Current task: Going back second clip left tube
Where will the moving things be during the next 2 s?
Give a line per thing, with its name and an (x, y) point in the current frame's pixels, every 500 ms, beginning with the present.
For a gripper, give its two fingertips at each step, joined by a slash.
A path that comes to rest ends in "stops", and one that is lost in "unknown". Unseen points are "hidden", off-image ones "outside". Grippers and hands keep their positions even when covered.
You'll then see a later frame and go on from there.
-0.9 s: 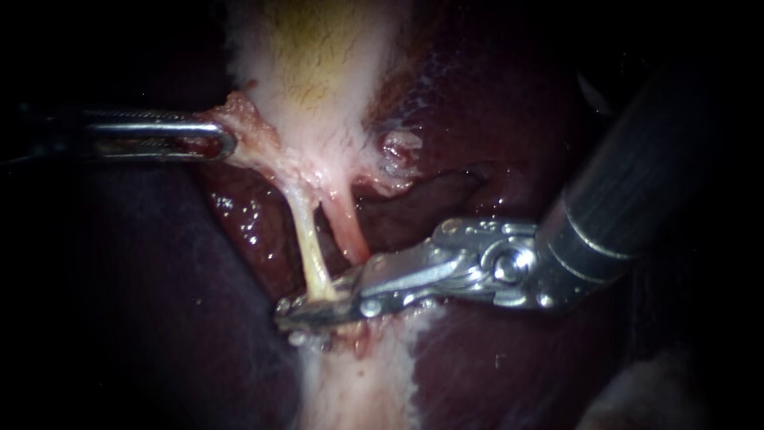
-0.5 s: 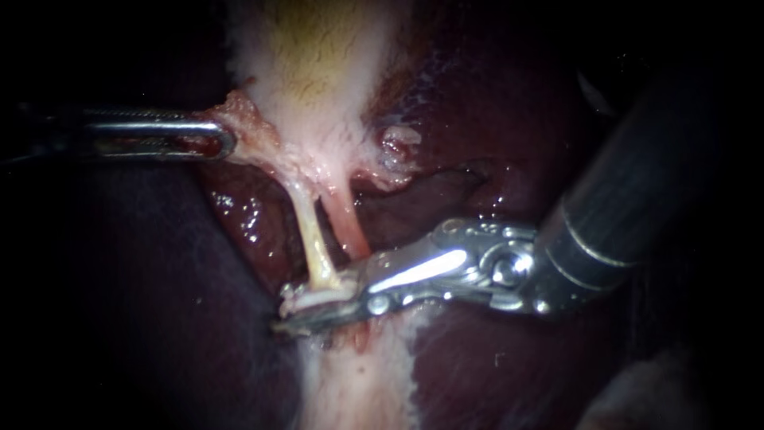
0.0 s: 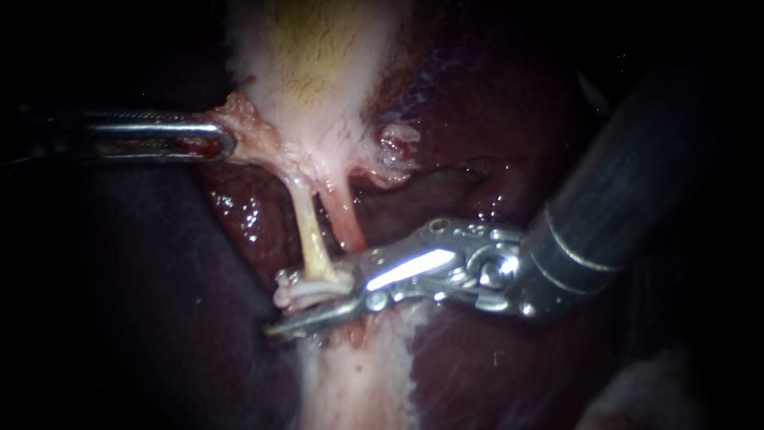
white surgical clip: (313, 288) (318, 270) (318, 270) (318, 270) (326, 274)
white surgical clip: (314, 299) (321, 287) (320, 288) (320, 288) (328, 291)
left gripper: (235, 145)/(228, 128) (236, 145)/(229, 128) (232, 147)/(224, 129) (232, 147)/(224, 129) (248, 153)/(241, 136)
right gripper: (279, 279)/(265, 331) (295, 232)/(285, 294) (380, 222)/(384, 293) (456, 201)/(458, 276) (458, 204)/(462, 278)

